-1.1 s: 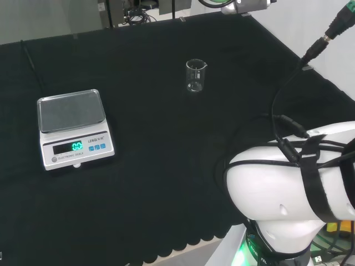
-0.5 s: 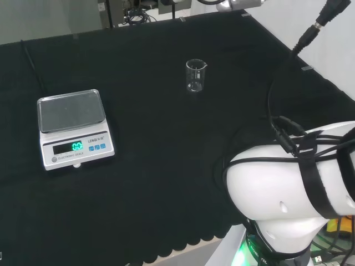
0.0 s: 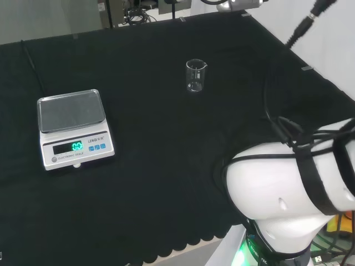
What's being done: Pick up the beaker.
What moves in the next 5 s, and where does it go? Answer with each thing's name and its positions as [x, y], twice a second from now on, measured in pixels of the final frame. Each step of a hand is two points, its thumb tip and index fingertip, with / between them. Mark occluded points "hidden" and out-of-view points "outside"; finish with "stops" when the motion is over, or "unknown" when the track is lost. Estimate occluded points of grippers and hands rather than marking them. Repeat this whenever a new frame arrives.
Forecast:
white five-fingered robot hand: [169, 2]/[221, 8] [167, 18]/[210, 22] [171, 35]/[208, 38] [179, 47]/[211, 50] [184, 60]/[213, 63] [183, 65]/[210, 68] [180, 68]/[207, 70] [181, 73]/[205, 73] [184, 78]/[204, 76] [185, 81]/[201, 77] [183, 81]/[200, 76]

